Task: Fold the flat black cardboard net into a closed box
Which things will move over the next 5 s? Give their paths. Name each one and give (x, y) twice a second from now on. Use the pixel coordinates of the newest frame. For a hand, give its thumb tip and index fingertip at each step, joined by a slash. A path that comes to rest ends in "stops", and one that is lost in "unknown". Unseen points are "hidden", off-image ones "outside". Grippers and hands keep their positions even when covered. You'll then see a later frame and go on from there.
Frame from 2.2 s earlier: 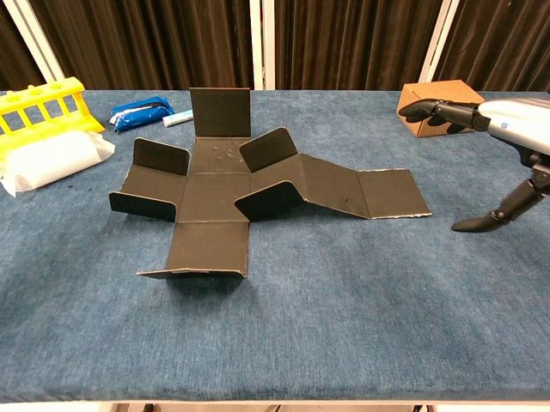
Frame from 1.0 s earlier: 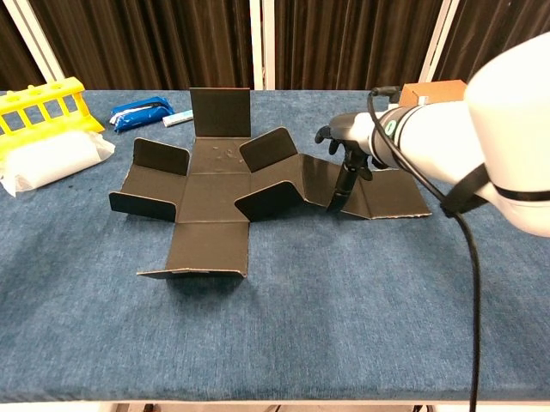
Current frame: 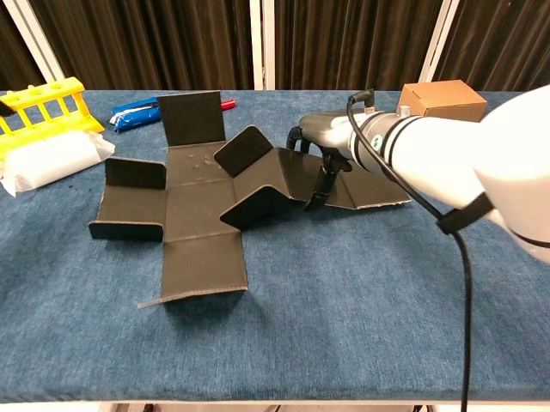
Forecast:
black cardboard box net: (223, 195) (221, 207) (218, 208) (220, 207) (224, 216) (227, 219) (227, 217) (223, 209) (201, 189) (127, 93) (100, 51)
left robot hand: (0, 189)/(14, 112) (61, 221)/(79, 123) (84, 238)/(110, 139) (112, 237)/(139, 130) (158, 237)/(174, 140) (173, 243)/(190, 157) (180, 251)/(193, 174) (185, 248)/(189, 182) (162, 216)/(162, 158) (82, 100)/(77, 76) (60, 7)/(90, 39)
right robot hand: (307, 210)/(290, 150) (307, 220)/(285, 160) (305, 221)/(280, 160) (303, 212)/(269, 151) (301, 195)/(241, 139) (288, 188)/(212, 140) (276, 184)/(192, 140) (264, 180)/(168, 126) (264, 165)/(170, 76) (386, 33)/(404, 0) (302, 35)/(275, 0)

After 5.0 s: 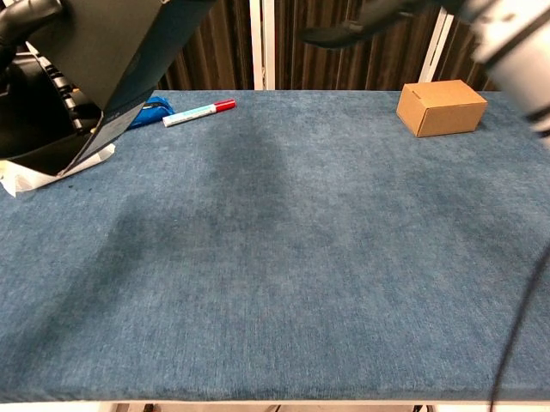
black cardboard box net: (100, 51) (129, 77) (150, 112) (177, 159) (198, 191) (199, 199) (200, 198) (200, 199) (198, 197) (200, 190) (202, 181)
left robot hand: (60, 7)/(90, 39) (89, 69)/(116, 73) (119, 128)/(125, 91) (152, 192)/(159, 129) (174, 238)/(181, 162) (177, 249)/(187, 167) (179, 249)/(189, 166) (180, 245)/(189, 167) (178, 242)/(188, 166) (176, 241)/(185, 162) (174, 235)/(180, 156)
right robot hand: (302, 35)/(275, 0) outside (197, 78)/(219, 0) (232, 173)/(172, 114) (247, 221)/(195, 186) (243, 235)/(200, 206) (246, 245)/(203, 215) (251, 255)/(203, 224) (246, 250)/(209, 224) (250, 236)/(221, 212) (268, 221)/(207, 153)

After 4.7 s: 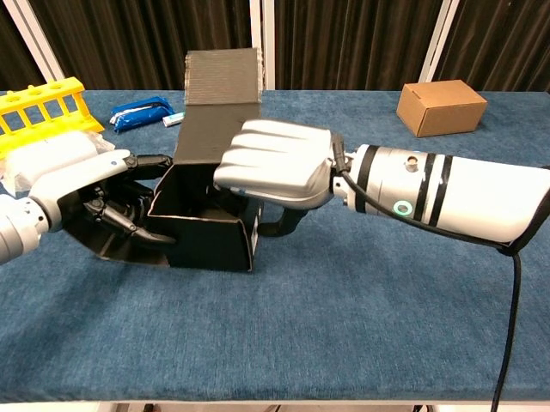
black cardboard box net: (201, 187) (202, 177) (179, 134) (184, 119) (178, 114) (214, 76) (236, 31) (232, 66) (225, 105) (227, 129) (225, 163)
left robot hand: (175, 240)/(184, 161) (174, 231)/(178, 153) (168, 180)/(157, 112) (176, 167)/(159, 97) (175, 159)/(154, 88) (117, 125)/(90, 49) (103, 176)/(94, 125) (132, 119)/(122, 57) (155, 116)/(162, 48) (173, 147)/(186, 94) (180, 210)/(194, 160)
right robot hand: (256, 229)/(227, 205) (276, 216)/(194, 118) (299, 187)/(290, 100) (235, 165)/(247, 90) (207, 159)/(228, 91) (242, 112)/(268, 64) (262, 55)/(296, 22) (257, 101)/(292, 66) (246, 149)/(273, 96) (244, 174)/(265, 115) (246, 203)/(255, 144)

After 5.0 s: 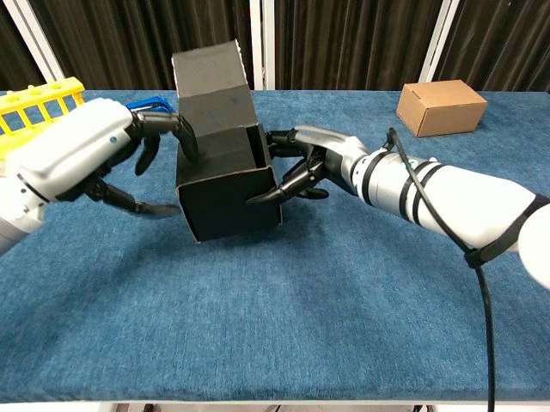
black cardboard box net: (225, 163) (231, 175) (235, 178) (235, 179) (227, 177) (238, 148) (253, 151) (259, 150) (260, 152) (260, 153) (264, 139)
left robot hand: (180, 210)/(194, 160) (188, 235)/(207, 189) (188, 240)/(217, 188) (188, 240)/(219, 191) (182, 239)/(209, 176) (157, 205)/(201, 128) (150, 194)/(166, 103) (175, 202)/(178, 130) (205, 195)/(205, 138) (224, 194)/(222, 140) (236, 177)/(228, 131)
right robot hand: (246, 203)/(255, 144) (254, 221)/(260, 158) (260, 225)/(265, 160) (260, 227)/(264, 161) (252, 221)/(257, 155) (258, 193)/(269, 134) (267, 201)/(284, 136) (302, 193)/(304, 127) (350, 134)/(344, 68) (362, 128)/(357, 66) (372, 145)/(369, 107)

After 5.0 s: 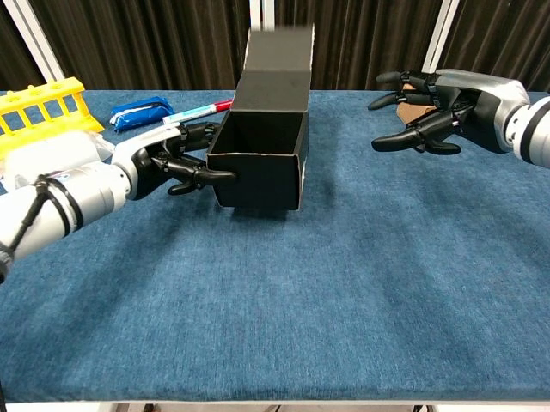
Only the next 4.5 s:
black cardboard box net: (264, 139) (272, 123) (241, 167) (231, 174) (226, 179) (226, 185) (240, 176) (239, 166) (243, 162) (243, 162)
left robot hand: (236, 177)/(228, 131) (232, 174)/(230, 109) (215, 187)/(213, 129) (194, 208)/(192, 136) (160, 223)/(162, 148) (143, 221)/(148, 148) (149, 209)/(155, 136) (144, 193)/(150, 119) (68, 176)/(77, 87) outside
right robot hand: (372, 145)/(369, 107) (314, 101)/(309, 56) (198, 105)/(205, 47) (205, 130)/(208, 72) (212, 154)/(213, 92) (218, 182)/(209, 110) (250, 182)/(229, 120) (254, 174)/(246, 139) (290, 108)/(275, 69) outside

